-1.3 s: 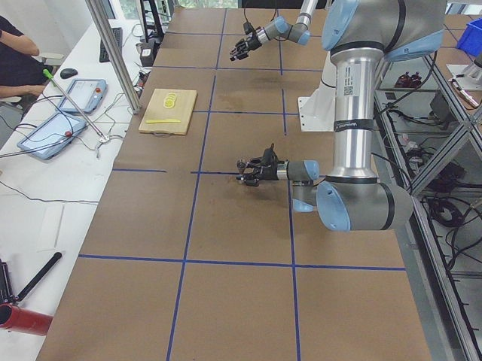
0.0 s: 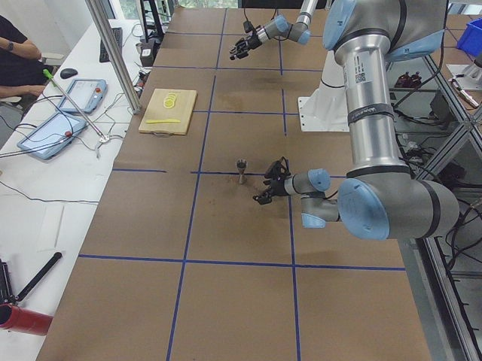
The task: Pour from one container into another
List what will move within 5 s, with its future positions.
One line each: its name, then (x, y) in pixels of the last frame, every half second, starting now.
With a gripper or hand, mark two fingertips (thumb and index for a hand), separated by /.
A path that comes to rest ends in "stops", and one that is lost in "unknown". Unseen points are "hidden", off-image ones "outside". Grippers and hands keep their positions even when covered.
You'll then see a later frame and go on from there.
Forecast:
small clear glass: (233, 54) (234, 55) (236, 56) (237, 57) (241, 60) (243, 61) (244, 61) (246, 61) stops
hand in image (person's right) on the left: (41, 87)/(44, 92) (41, 87)/(44, 92) (41, 87)/(44, 92) (41, 87)/(44, 92) (41, 87)/(44, 92) (39, 92)/(41, 96) stops
hand in image (person's left) on the right: (35, 51)/(40, 57) (30, 47)/(35, 52) (26, 42)/(30, 47) (21, 37)/(25, 43) (55, 58)/(57, 62) outside outside outside outside outside outside
robot's left gripper: (254, 199)/(265, 186) (251, 219)/(263, 206) (241, 238)/(254, 222) (240, 242)/(253, 224) (239, 242)/(252, 223) (237, 241)/(250, 222) (235, 240)/(249, 222) stops
robot's right gripper: (230, 60)/(230, 55) (231, 59)/(230, 55) (233, 60)/(232, 55) (235, 63)/(234, 58) (239, 65)/(238, 60) (240, 66)/(240, 61) (241, 66)/(241, 61) (244, 66)/(243, 62) stops

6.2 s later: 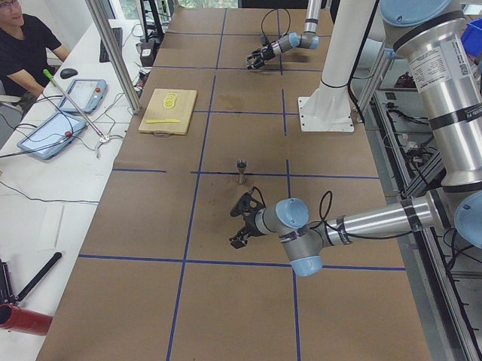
robot's left gripper: (232, 240)/(245, 222) (230, 240)/(243, 221) (230, 240)/(243, 221) (231, 241)/(244, 222) (233, 245)/(245, 226) (236, 251)/(248, 231) (242, 253)/(253, 232) (245, 255)/(256, 233) (246, 256)/(257, 234) (239, 254)/(251, 231) (242, 262)/(251, 238)
robot's right gripper: (248, 69)/(246, 62) (249, 69)/(247, 61) (254, 64)/(251, 57) (261, 60)/(258, 53) (263, 52)/(260, 46) (259, 41)/(257, 36) (244, 30)/(241, 23) (241, 26)/(239, 19) (243, 19)/(241, 13) (243, 15)/(243, 10) (245, 15)/(244, 9)

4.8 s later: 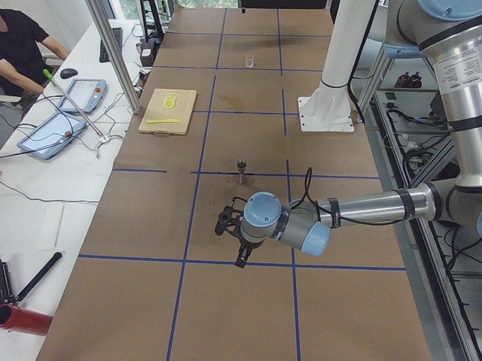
reacher tool with green handle: (78, 108) (78, 108) (78, 108) (78, 108) (78, 108) (78, 108) (74, 107) (41, 91) (13, 77) (10, 66) (54, 91)
hand in image (person's right) on the left: (43, 90)/(41, 97) (42, 91)/(40, 98) (42, 93)/(39, 99) (43, 89)/(42, 97) (46, 80)/(48, 91) (50, 71)/(54, 85) (48, 71)/(53, 85) (44, 74)/(49, 84) (40, 76)/(45, 83) (30, 81)/(35, 89) (44, 92)/(49, 100)
robot's left gripper: (241, 260)/(251, 236) (242, 264)/(252, 239) (241, 267)/(250, 243) (229, 253)/(237, 229) (234, 254)/(241, 228) (238, 255)/(243, 229) (238, 258)/(244, 232) stops

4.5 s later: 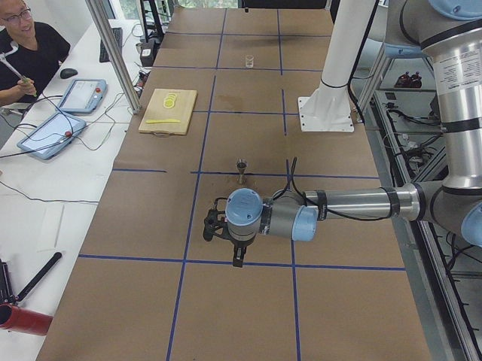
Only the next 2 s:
reacher tool with green handle: (10, 65) (54, 90) (97, 115) (137, 136) (163, 141)
hand in image (person's right) on the left: (29, 80)/(35, 89) (44, 91)/(49, 100) (59, 102)/(64, 111) (75, 112)/(79, 120) (96, 114)/(101, 122)

